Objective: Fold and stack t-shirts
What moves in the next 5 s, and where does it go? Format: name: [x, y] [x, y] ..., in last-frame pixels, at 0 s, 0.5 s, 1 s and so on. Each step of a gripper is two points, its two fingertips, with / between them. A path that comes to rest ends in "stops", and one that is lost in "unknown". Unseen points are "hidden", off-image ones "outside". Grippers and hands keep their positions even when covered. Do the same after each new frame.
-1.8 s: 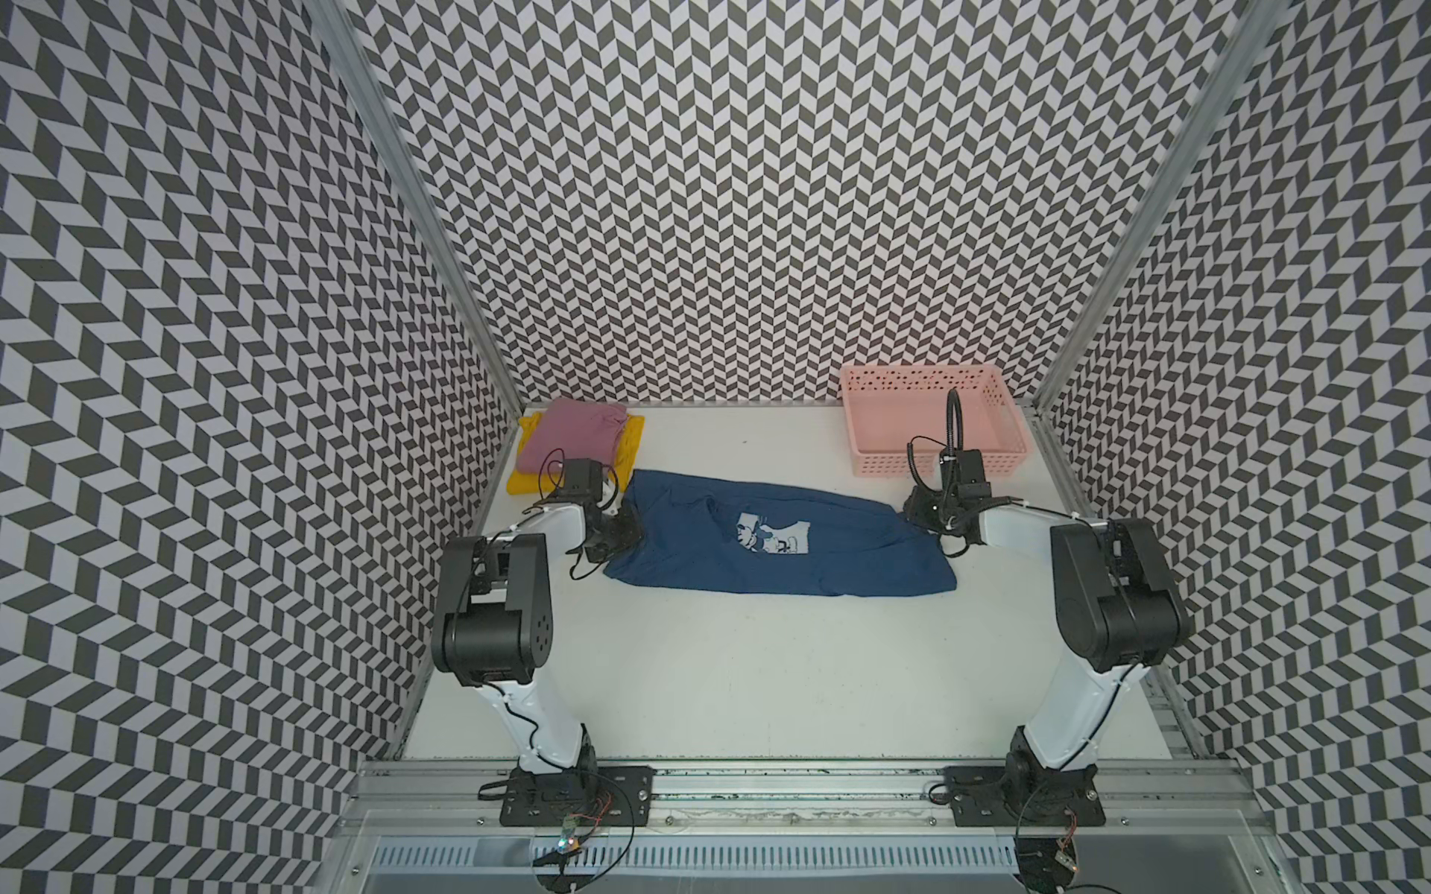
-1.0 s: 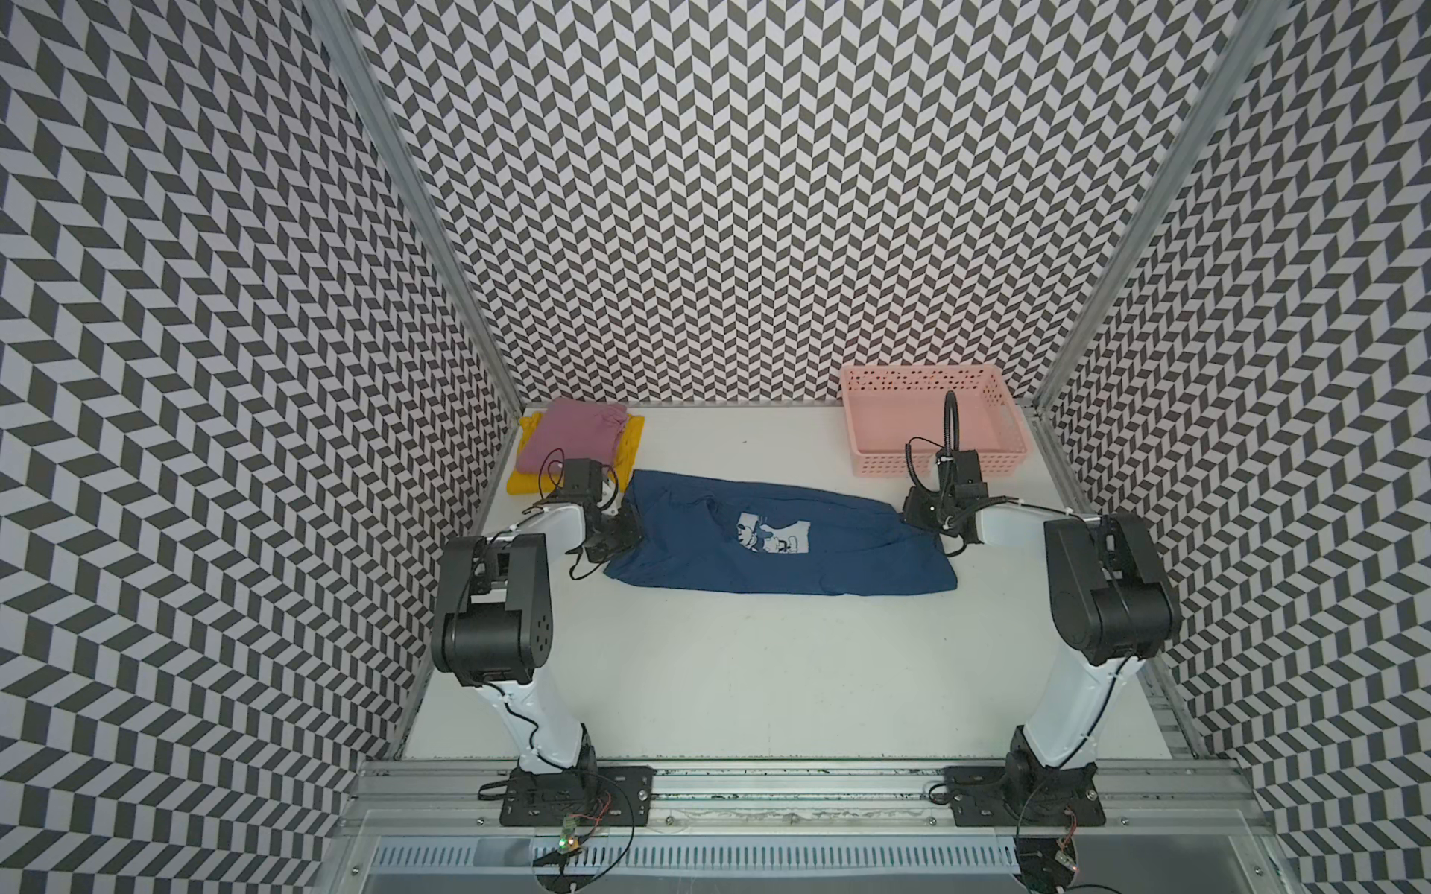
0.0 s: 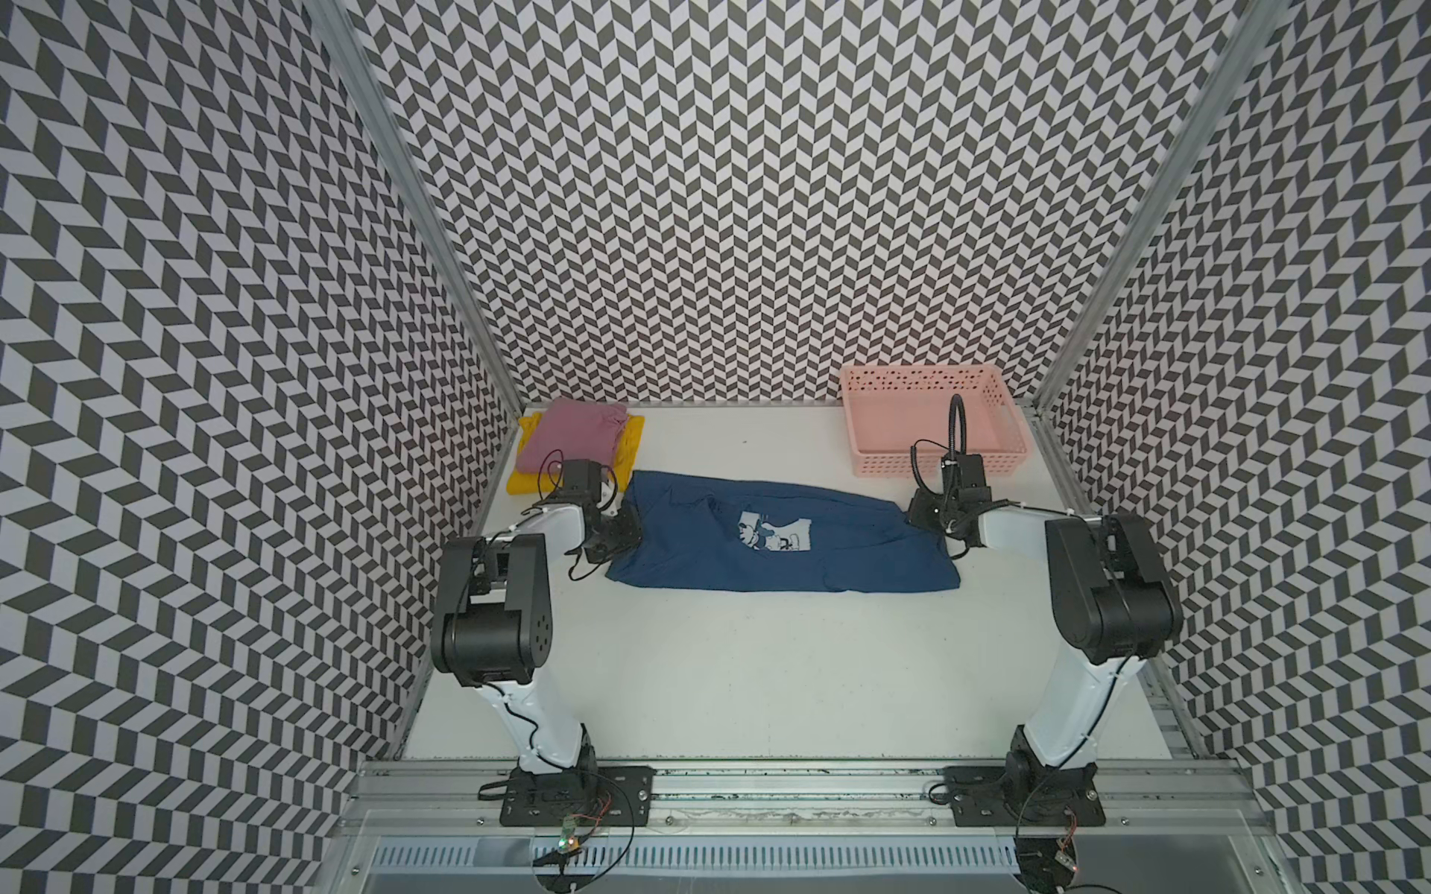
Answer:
navy blue t-shirt: [776, 536] [771, 543] [766, 554] [765, 559] [767, 571] stops
left gripper: [637, 539]/[635, 530] [637, 498]/[635, 489] [661, 465]/[659, 456] [675, 443]/[673, 434] [691, 435]/[688, 424] [689, 444]/[686, 425] [669, 477]/[667, 449] [651, 507]/[651, 472] [653, 518]/[651, 484] stops
right gripper: [908, 519]/[910, 510] [908, 552]/[910, 543] [883, 597]/[886, 586] [878, 637]/[880, 626] [869, 674]/[868, 654] [845, 655]/[839, 623] [804, 556]/[802, 528] [765, 474]/[766, 450] [750, 496]/[754, 475] stops

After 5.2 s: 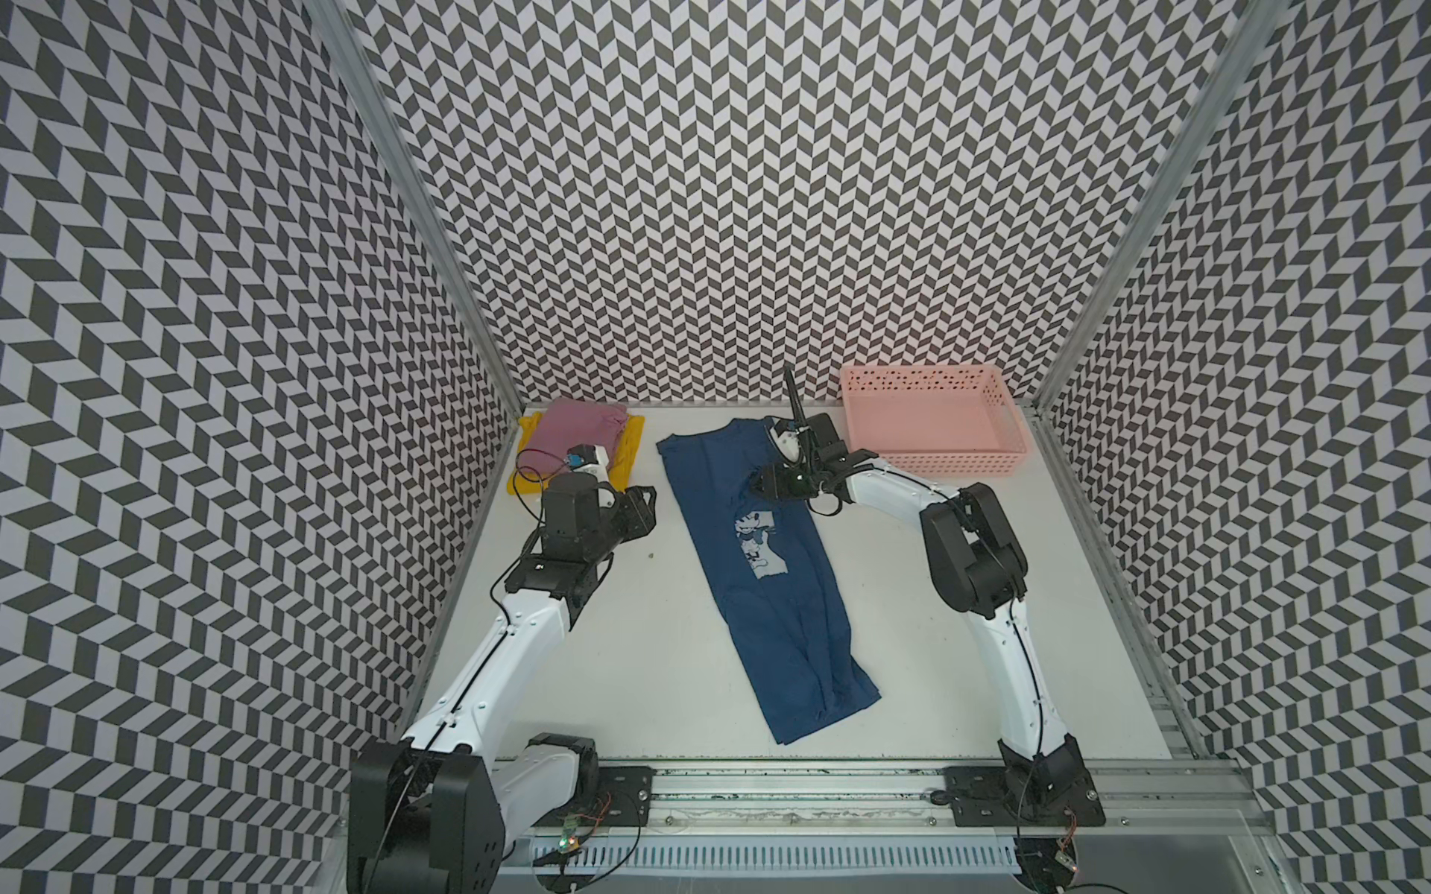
left gripper: [653, 521]/[653, 487] [653, 521]/[653, 487] [654, 522]/[654, 488] [655, 522]/[655, 489] [655, 523]/[655, 489] [655, 523]/[655, 489] [660, 530]/[661, 497] [672, 547]/[676, 517] [676, 546]/[675, 522] [675, 512]/[672, 491] [679, 484]/[674, 467]
right gripper: [751, 489]/[754, 478] [754, 485]/[756, 476] [764, 489]/[765, 480] [774, 494]/[775, 485] [783, 488]/[783, 479] [790, 491]/[790, 481] [800, 520]/[799, 504] [815, 535]/[811, 511] [834, 571]/[828, 543] [849, 622]/[845, 592] [857, 661]/[855, 632]

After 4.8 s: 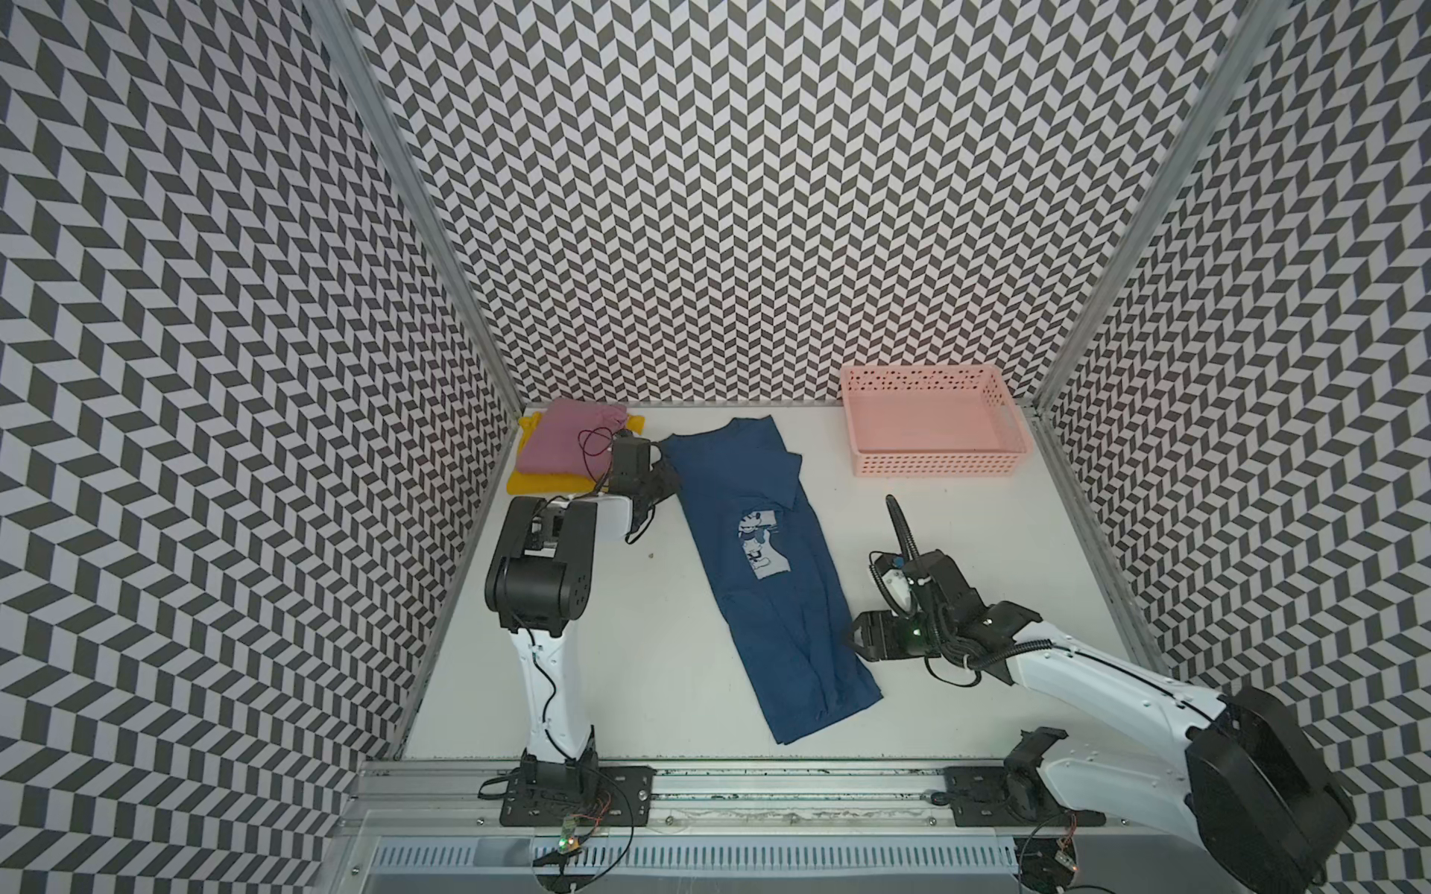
left gripper: [675, 489]/[671, 469] [684, 476]/[680, 463] [686, 465]/[682, 456] [686, 465]/[682, 456] [687, 462]/[684, 450] [689, 452]/[689, 434] [692, 457]/[695, 432] [699, 518]/[702, 491] [706, 579]/[710, 551] [725, 634]/[731, 607] [740, 725]/[754, 698]
right gripper: [856, 653]/[854, 621] [859, 673]/[856, 648] [850, 677]/[850, 664] [853, 674]/[853, 662] [853, 671]/[851, 657] [849, 667]/[843, 645] [841, 661]/[833, 632] [822, 646]/[815, 617] [804, 632]/[797, 603] [796, 616]/[787, 583] [826, 646]/[813, 615]

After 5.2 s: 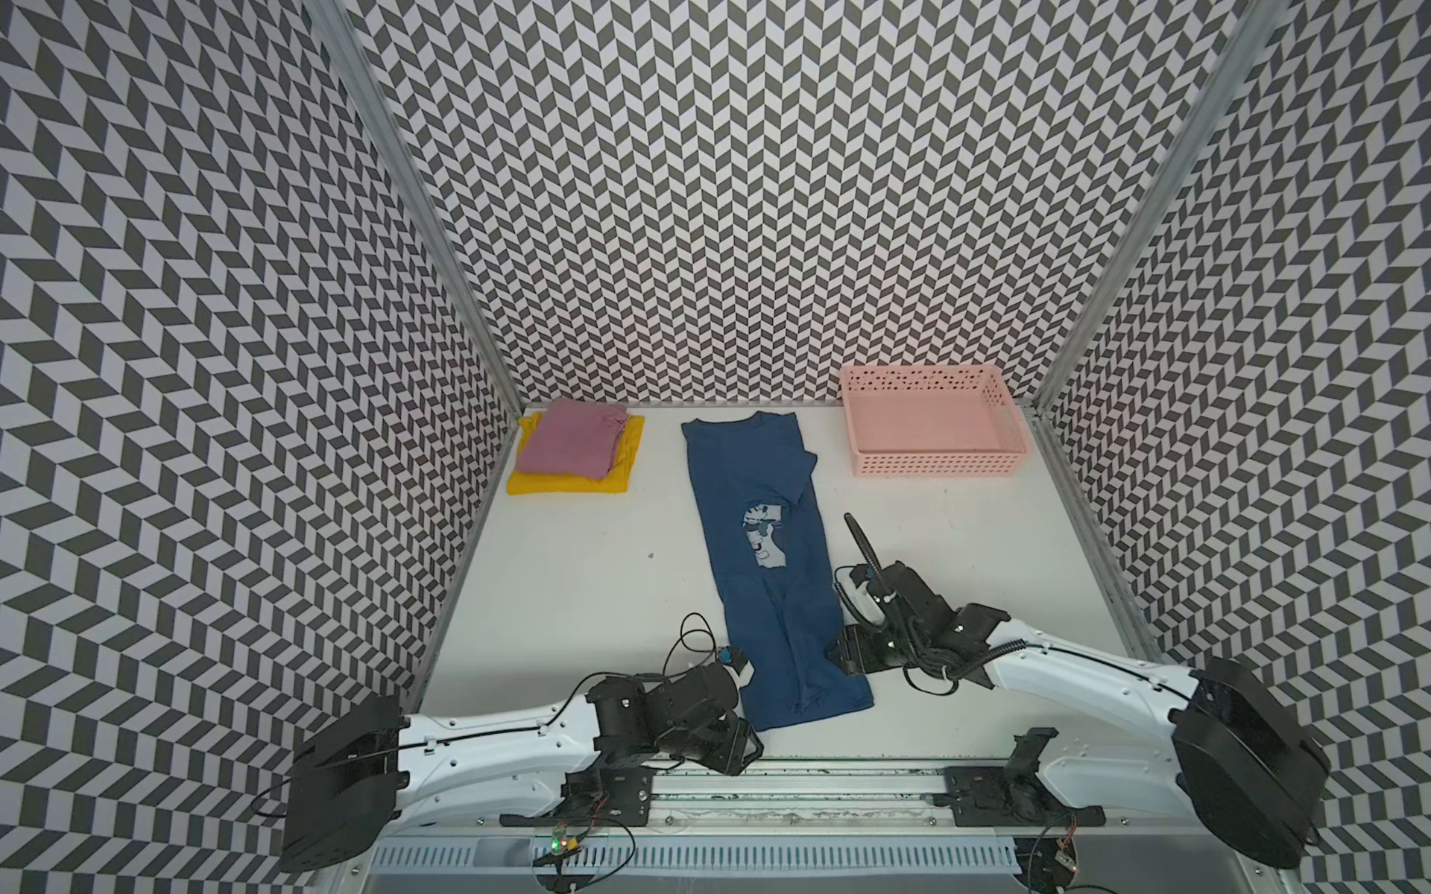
navy blue t-shirt: [774, 570] [774, 570] [774, 570] [773, 569] [767, 557] [758, 517] [758, 502] stops
left gripper: [742, 771]/[762, 744] [736, 753]/[754, 729] [748, 741]/[759, 719] [749, 725]/[753, 713] [736, 694]/[738, 682] [730, 600]/[730, 587] [730, 529]/[730, 519] [717, 521]/[717, 512] [712, 532]/[712, 520] [710, 530]/[708, 514] [720, 528]/[719, 504]
right gripper: [845, 670]/[832, 641] [847, 688]/[836, 662] [850, 701]/[844, 679] [849, 699]/[849, 686] [844, 677]/[844, 666] [828, 589]/[828, 576] [811, 520]/[811, 510] [809, 508]/[809, 499] [807, 501]/[807, 491] [808, 504]/[807, 487] [812, 514]/[809, 489]

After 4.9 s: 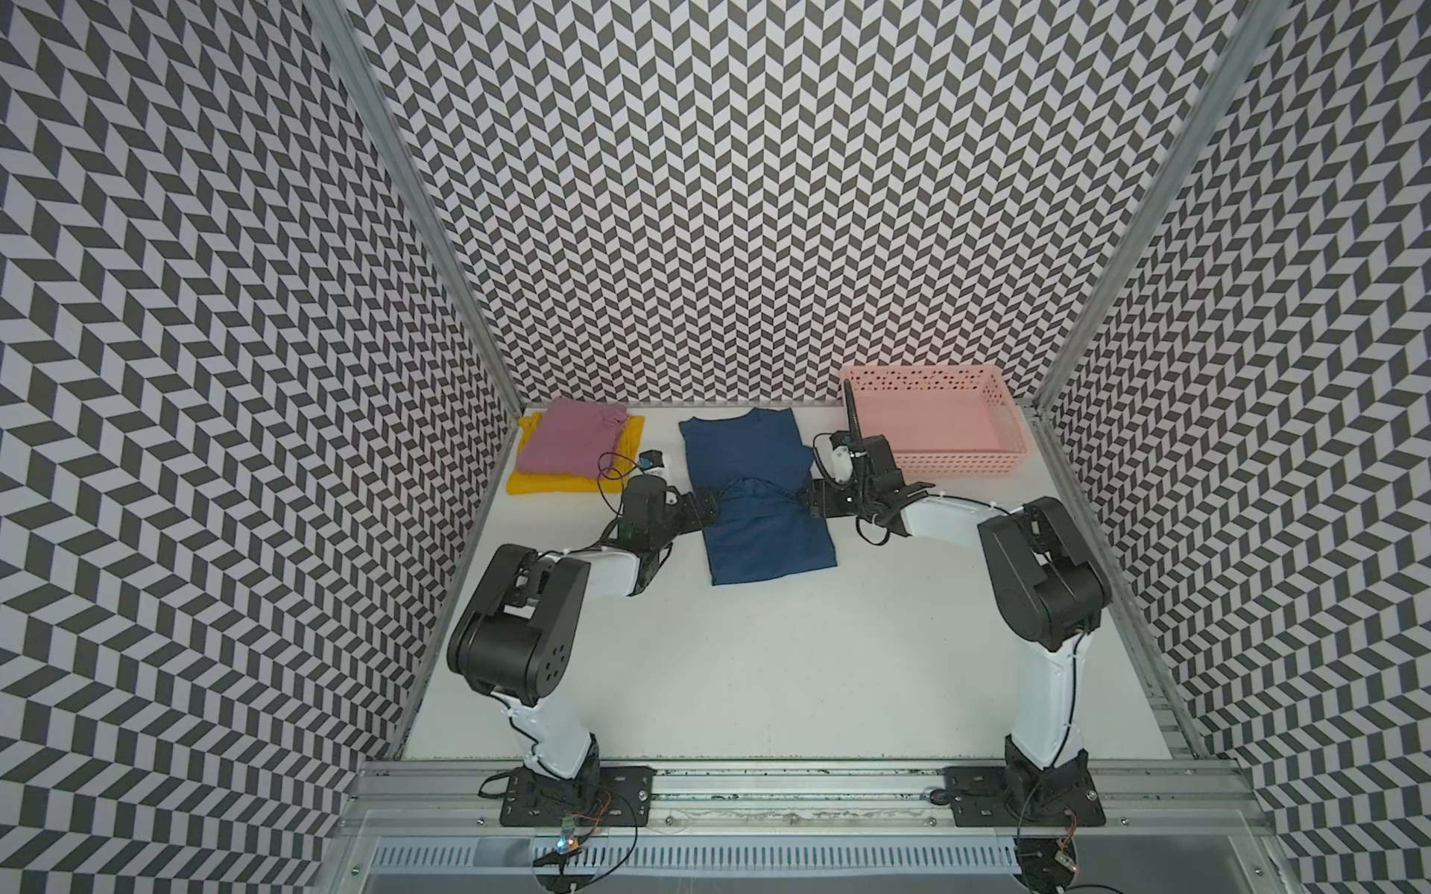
navy blue t-shirt: [758, 496] [758, 496] [758, 496] [756, 497] [759, 510] [765, 547] [767, 570] stops
left gripper: [715, 521]/[713, 496] [747, 575]/[753, 549] [742, 588]/[746, 564] [731, 588]/[733, 577] [727, 595]/[729, 584] [727, 637]/[730, 624] [730, 665]/[736, 645] [734, 642]/[742, 601] [727, 633]/[732, 585] [726, 612]/[727, 561] [724, 592]/[722, 543]
right gripper: [809, 510]/[807, 485] [825, 542]/[823, 516] [823, 565]/[820, 541] [819, 560]/[819, 549] [826, 579]/[826, 568] [843, 619]/[842, 606] [849, 641]/[843, 617] [839, 624]/[828, 586] [798, 627]/[789, 585] [779, 597]/[770, 548] [785, 590]/[776, 536]

